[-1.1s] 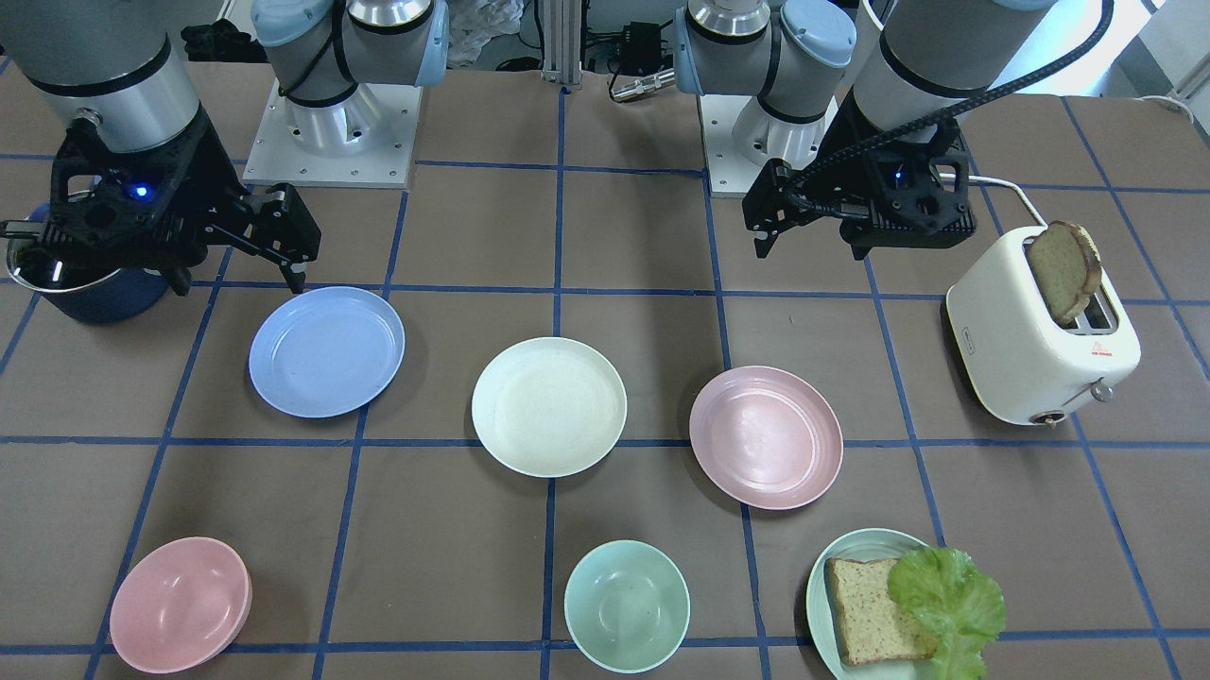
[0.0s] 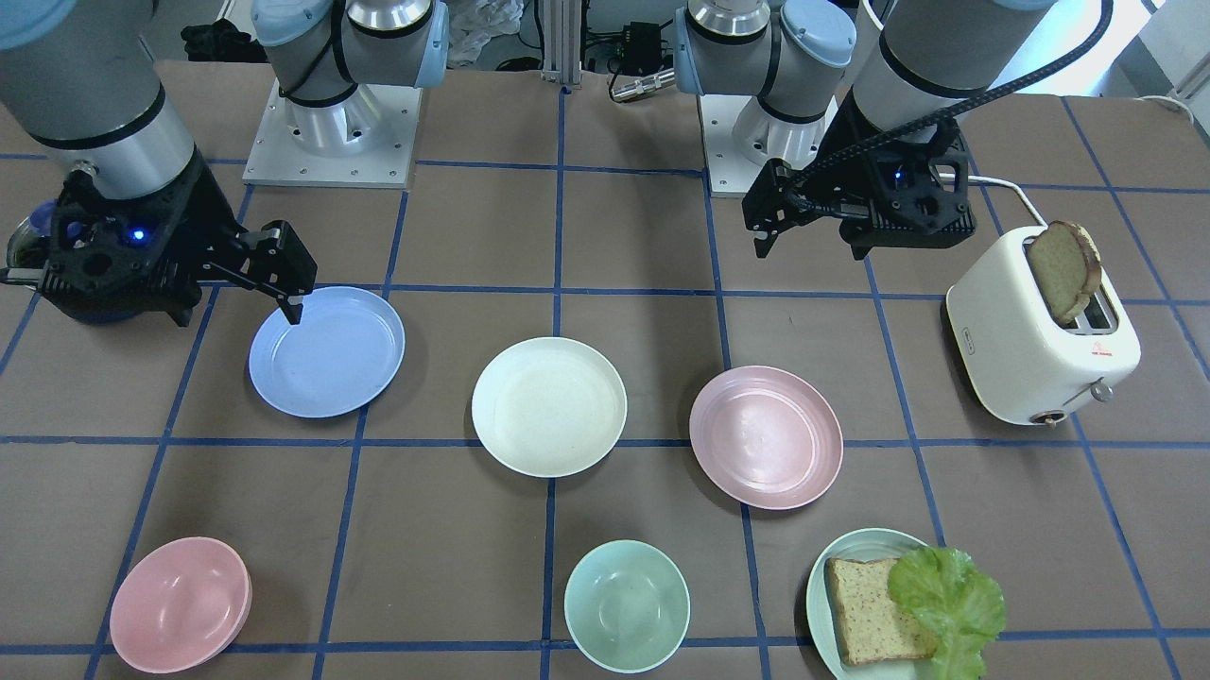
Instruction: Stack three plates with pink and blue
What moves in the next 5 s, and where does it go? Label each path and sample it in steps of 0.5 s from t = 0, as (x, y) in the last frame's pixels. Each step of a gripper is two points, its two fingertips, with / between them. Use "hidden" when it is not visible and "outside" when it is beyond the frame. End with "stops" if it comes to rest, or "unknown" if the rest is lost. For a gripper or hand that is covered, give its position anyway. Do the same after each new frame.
blue plate: (327, 351) (327, 351) (327, 351) (327, 351) (314, 361) (301, 372) (285, 382) (257, 395) (233, 410) stops
pink plate: (766, 436) (766, 436) (766, 436) (766, 436) (768, 444) (770, 453) (766, 458) (743, 453) (680, 424) (615, 397) (580, 395)
robot's left gripper: (851, 253)/(763, 252) (851, 254)/(763, 252) (827, 288)/(744, 286) (781, 379)/(708, 377) (743, 435)/(674, 432) (723, 457)/(671, 454) (702, 459)/(693, 459) (684, 450)/(680, 450) (609, 420)/(605, 420) (521, 385)/(518, 386) (480, 381)/(476, 381)
robot's right gripper: (297, 316)/(197, 318) (265, 370)/(178, 367) (261, 355)/(191, 350) (270, 355)/(210, 348) (270, 359)/(242, 355) (256, 358)/(251, 357) (209, 367)/(205, 366) (176, 378)/(172, 377) (151, 398)/(147, 398) (142, 401)/(138, 401) (152, 397)/(148, 397)

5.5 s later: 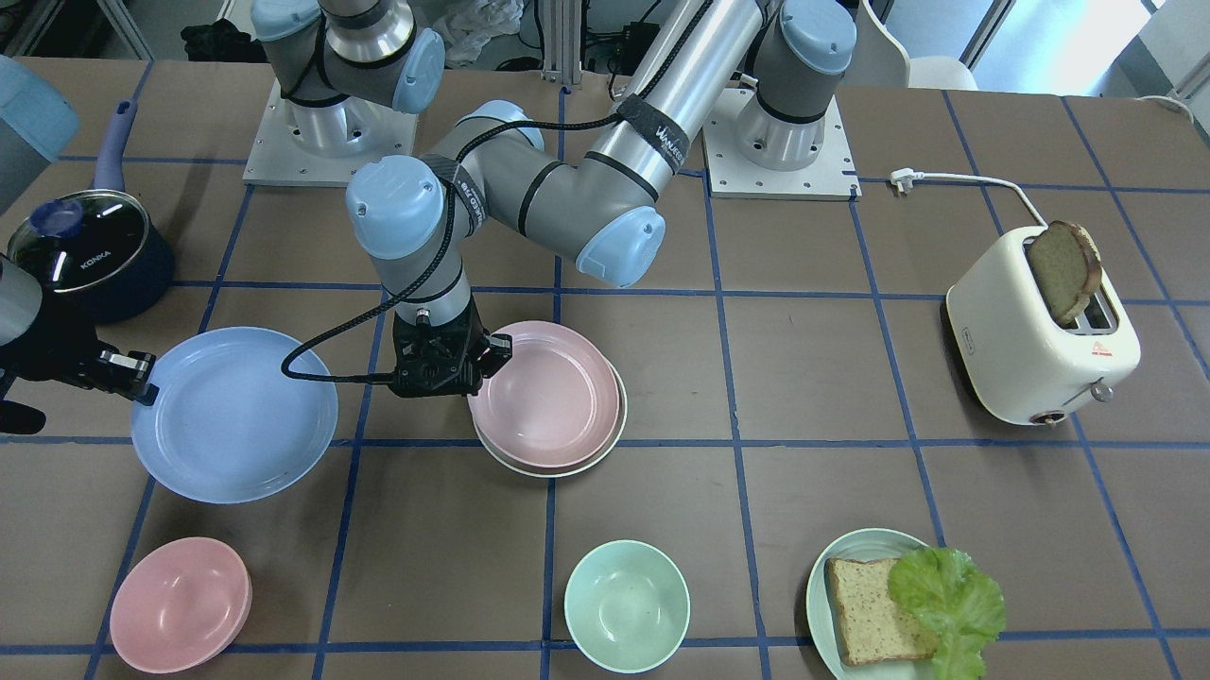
blue plate: (234, 414) (304, 405) (373, 397) (436, 395) (494, 400) (548, 404) stops
robot's left gripper: (476, 392)/(467, 392) (523, 398)/(464, 402) (666, 370)/(583, 373) (777, 260)/(686, 264) (821, 240)/(730, 248) stops
robot's right gripper: (154, 397)/(150, 397) (161, 396)/(157, 395) (254, 376)/(251, 375) (407, 371)/(404, 370) (476, 376)/(473, 375) (479, 388)/(460, 384) (430, 407)/(373, 396) (333, 378)/(255, 372) (325, 318)/(224, 319) stops

